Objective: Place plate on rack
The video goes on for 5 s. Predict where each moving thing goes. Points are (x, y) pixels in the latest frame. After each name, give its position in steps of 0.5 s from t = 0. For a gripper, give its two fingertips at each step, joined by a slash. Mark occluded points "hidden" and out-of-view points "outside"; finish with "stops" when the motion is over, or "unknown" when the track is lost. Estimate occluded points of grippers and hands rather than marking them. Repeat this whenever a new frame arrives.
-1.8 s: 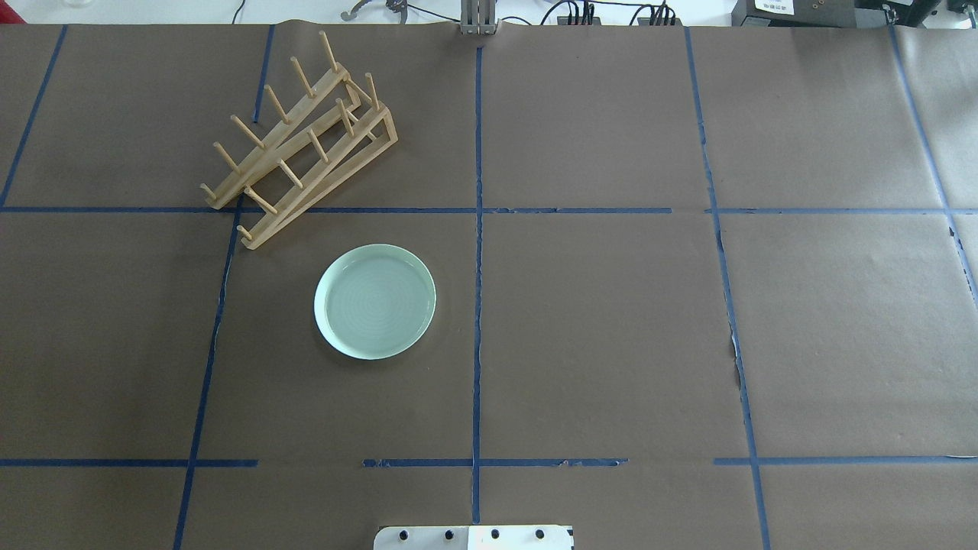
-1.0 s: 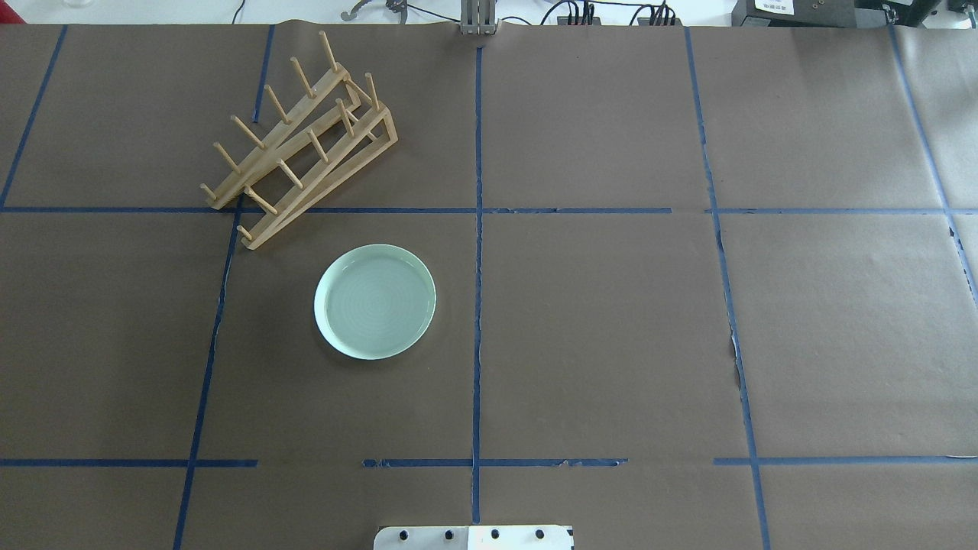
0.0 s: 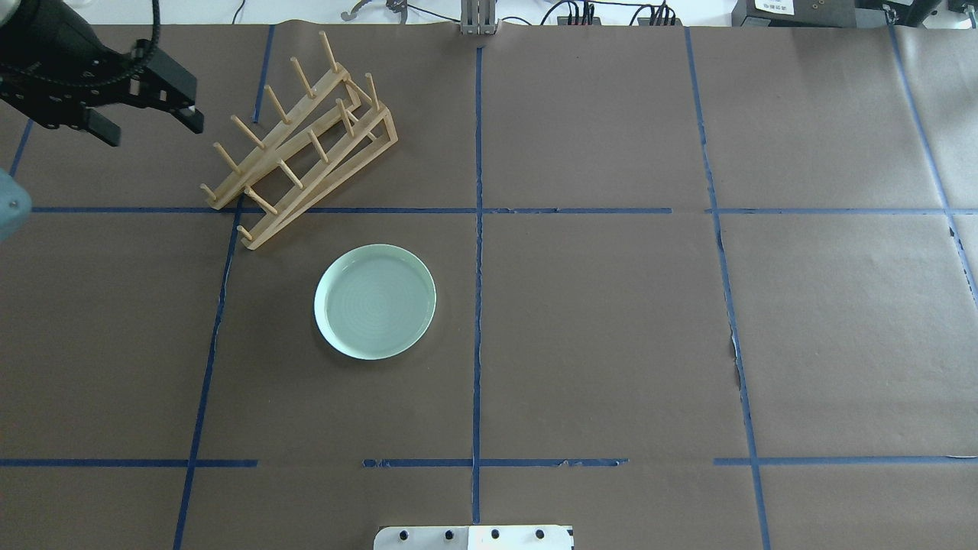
pale green plate: (374, 301) (374, 301) (374, 301) (374, 301) (374, 301) (374, 301) (374, 301) (374, 301) (377, 302) (373, 299) (343, 249)
robot's left gripper: (118, 137)/(195, 127) (254, 224)/(330, 215) (336, 251)/(406, 247) (371, 266)/(435, 265) (394, 294)/(451, 294) (399, 304)/(454, 303) (404, 309)/(455, 308) (414, 313)/(450, 313) (421, 316)/(446, 315) (434, 309)/(438, 309) (410, 238)/(413, 238)

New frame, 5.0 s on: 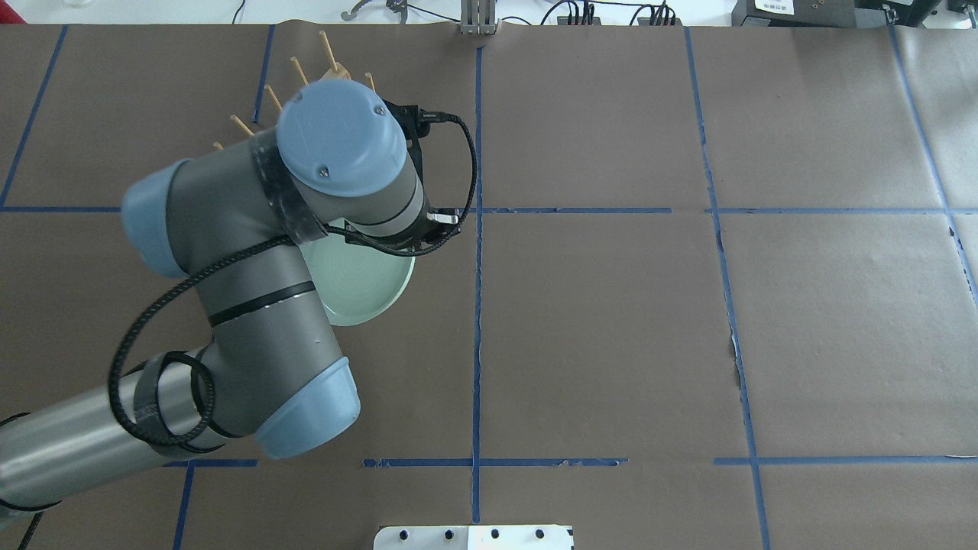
pale green plate: (347, 258) (300, 140) (285, 29) (303, 4) (314, 2) (322, 9) (323, 24) (318, 36) (326, 51) (332, 66) (335, 71)
robot's left gripper: (414, 245)/(416, 245) (360, 109)/(363, 108) outside outside outside outside outside outside outside (310, 19)/(310, 17) (312, 33)/(313, 21)

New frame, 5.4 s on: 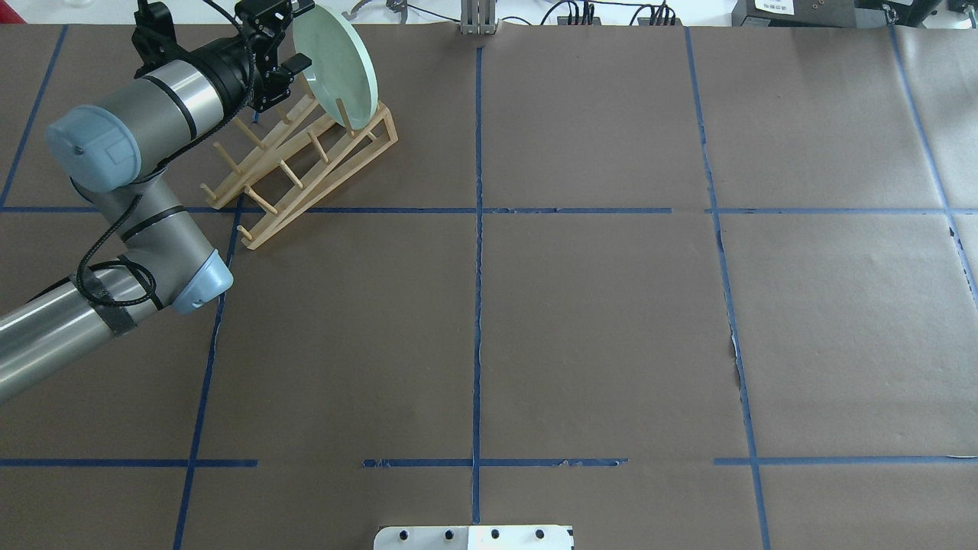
robot's left gripper: (308, 52)/(311, 6) (290, 54)/(316, 13) (196, 35)/(245, 26) (91, 47)/(151, 58) outside/(62, 76) outside outside outside outside outside outside

